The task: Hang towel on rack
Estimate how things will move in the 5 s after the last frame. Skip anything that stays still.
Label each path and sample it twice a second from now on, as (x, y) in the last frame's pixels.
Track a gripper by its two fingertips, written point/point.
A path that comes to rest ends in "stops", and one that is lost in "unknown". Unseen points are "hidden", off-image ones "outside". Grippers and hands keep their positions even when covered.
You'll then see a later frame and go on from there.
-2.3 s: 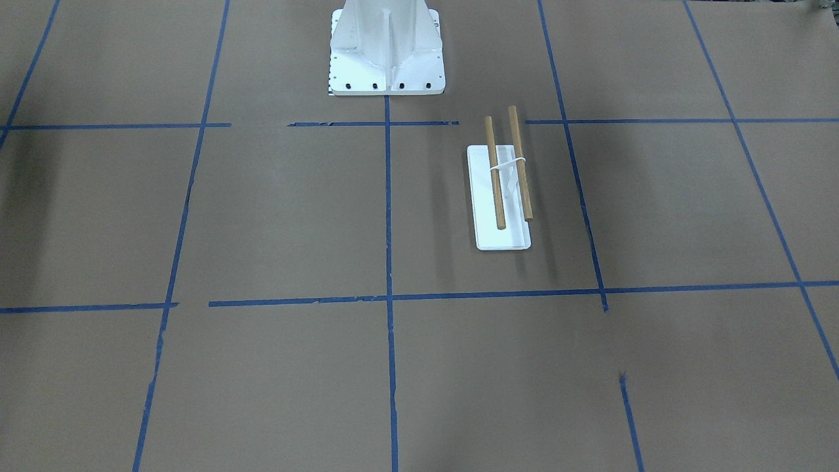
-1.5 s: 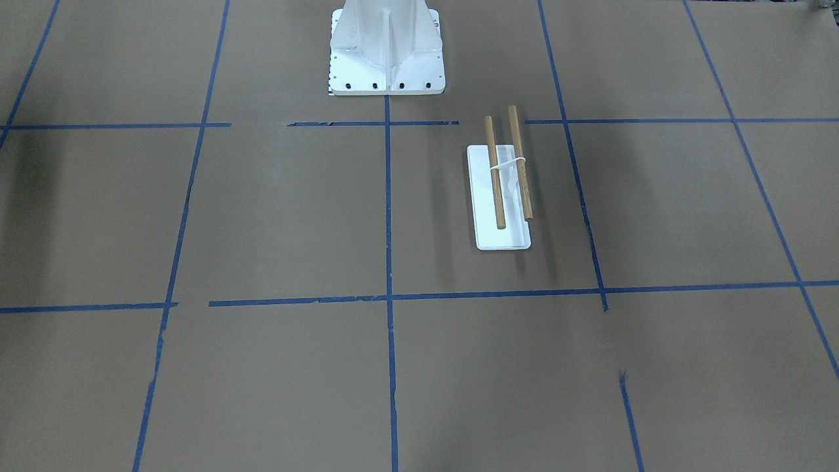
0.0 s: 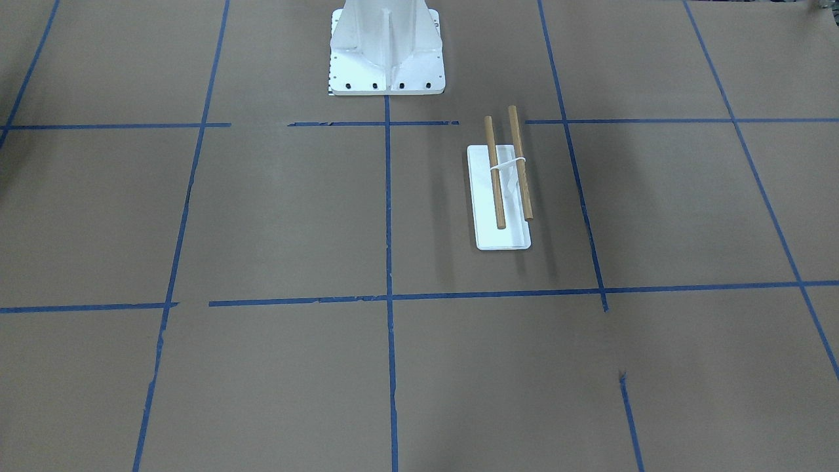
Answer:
purple towel: hidden hidden hidden hidden hidden hidden hidden hidden (220, 211) (295, 194) (369, 176)
robot's left gripper: outside outside outside outside outside outside outside outside outside/(834, 180) (694, 201)/(662, 193) (571, 195)/(536, 191)
robot's right gripper: outside outside outside outside outside outside outside outside (218, 170)/(218, 170) (380, 130)/(379, 131) (425, 111)/(424, 112)

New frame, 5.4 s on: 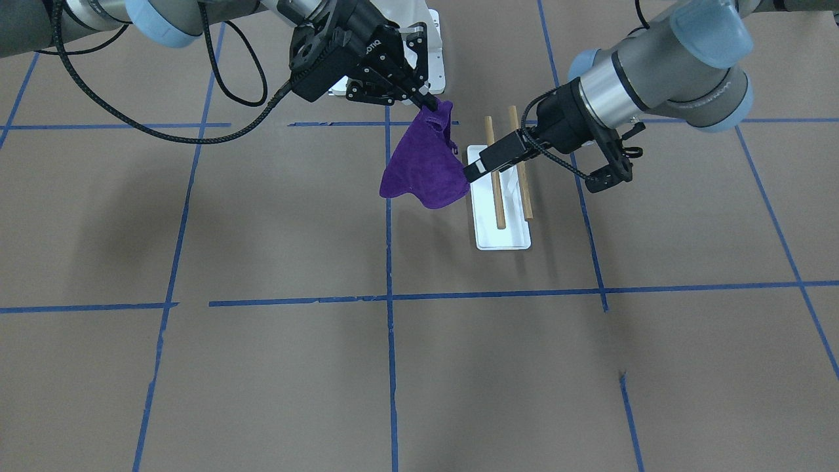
purple towel: (426, 163) (426, 163) (428, 164) (435, 171) (442, 178) (457, 176) (476, 169) (496, 162) stops
robot's left gripper: (497, 171)/(465, 179) (457, 149)/(428, 168) (438, 147)/(420, 160) (430, 154)/(429, 155) (447, 144)/(446, 145) (503, 119)/(502, 119) (597, 121)/(596, 121) (615, 140)/(613, 140) (631, 148)/(617, 148) (700, 180)/(680, 172) (815, 217)/(778, 204)
robot's right gripper: (434, 107)/(433, 108) (438, 106)/(437, 107) (438, 106)/(437, 107) (436, 105)/(434, 107) (415, 99)/(385, 126) (386, 103)/(340, 144) (377, 114)/(332, 152) (366, 123)/(320, 159) (311, 143)/(267, 176) (136, 219)/(96, 233) outside

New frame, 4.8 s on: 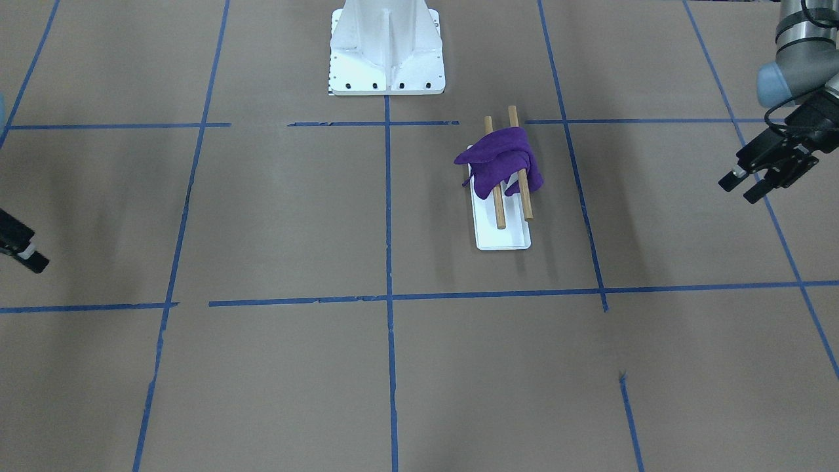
robot's left gripper: (763, 205)/(736, 193) outside outside outside outside outside outside outside outside stops
robot's right gripper: (42, 268)/outside outside outside outside outside stops

